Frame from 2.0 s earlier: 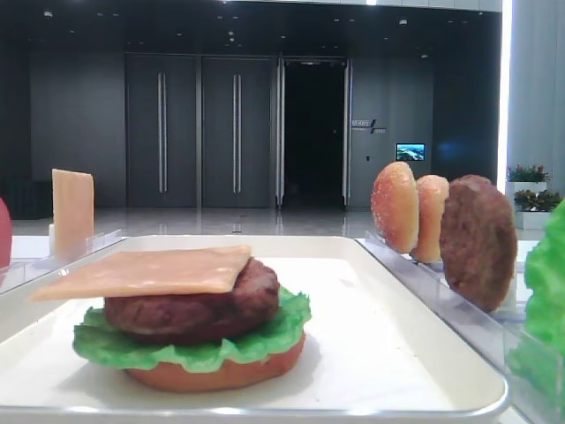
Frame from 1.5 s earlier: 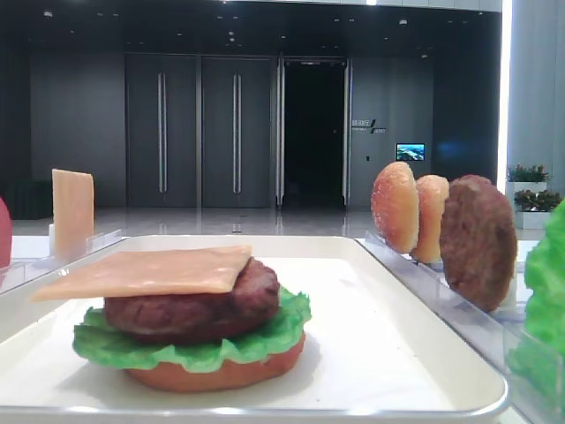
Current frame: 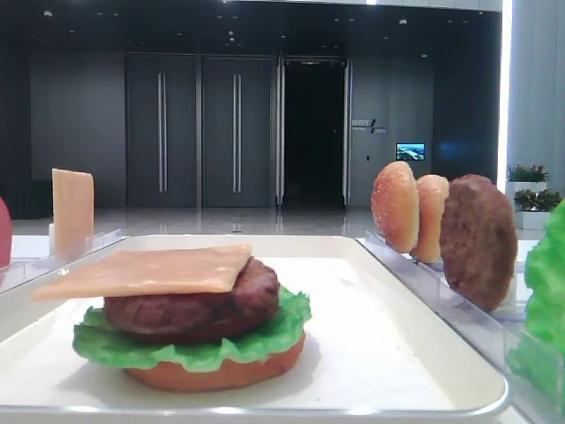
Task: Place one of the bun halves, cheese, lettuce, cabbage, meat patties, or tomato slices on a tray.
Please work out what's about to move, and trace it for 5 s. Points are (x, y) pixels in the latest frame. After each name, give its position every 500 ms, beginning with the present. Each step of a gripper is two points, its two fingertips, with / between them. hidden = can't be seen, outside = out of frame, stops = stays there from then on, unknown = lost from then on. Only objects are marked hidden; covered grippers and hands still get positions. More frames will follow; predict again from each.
black robot gripper: outside outside outside outside outside (437, 54)/(494, 58) (386, 60)/(443, 64) (382, 122)/(435, 122) (373, 155)/(426, 156) (361, 159)/(414, 164) (358, 160)/(410, 166)

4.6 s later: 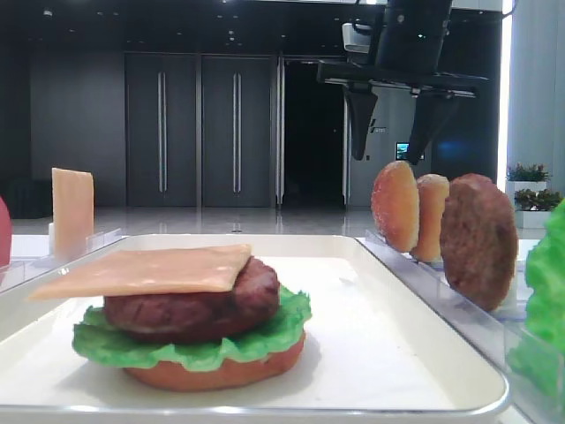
sesame top bun half: (395, 206) (395, 206) (395, 206) (395, 211) (394, 201) (386, 157) (346, 119) (336, 72) (293, 51) (250, 31) (195, 47)
black robot gripper: (358, 159)/(411, 164) (358, 160)/(409, 166) (364, 181)/(412, 180) (374, 187)/(406, 185) (375, 177)/(403, 175) (369, 132)/(397, 130) (333, 88)/(361, 88) (322, 34)/(356, 33) (297, 18)/(326, 19) (272, 3)/(296, 5) (220, 0)/(240, 30)

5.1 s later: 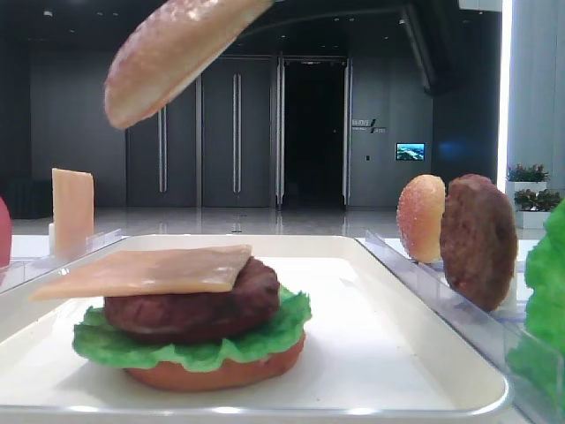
sesame top bun half: (186, 51) (176, 98) (165, 145) (162, 177) (162, 195) (161, 196) (157, 192) (151, 193) (154, 201) (162, 208) (172, 217)
black robot gripper: (210, 0)/(230, 36) (194, 37)/(223, 77) (177, 73)/(217, 118) (171, 102)/(216, 148) (170, 120)/(215, 166) (170, 122)/(215, 167) (168, 118)/(210, 166) (164, 114)/(204, 171) (168, 117)/(215, 173) (164, 109)/(228, 186) (163, 109)/(243, 204)

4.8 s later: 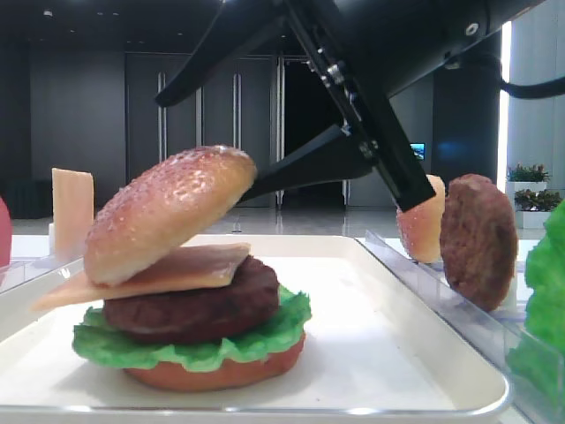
sesame top bun half: (169, 214) (177, 222) (185, 230) (189, 237) (193, 244) stops
black robot gripper: (158, 101)/(237, 196) (170, 120)/(251, 216) (183, 133)/(265, 228) (201, 127)/(282, 213) (217, 114)/(298, 192) (227, 64)/(305, 134) (318, 42)/(394, 101) (377, 27)/(450, 79) outside outside outside

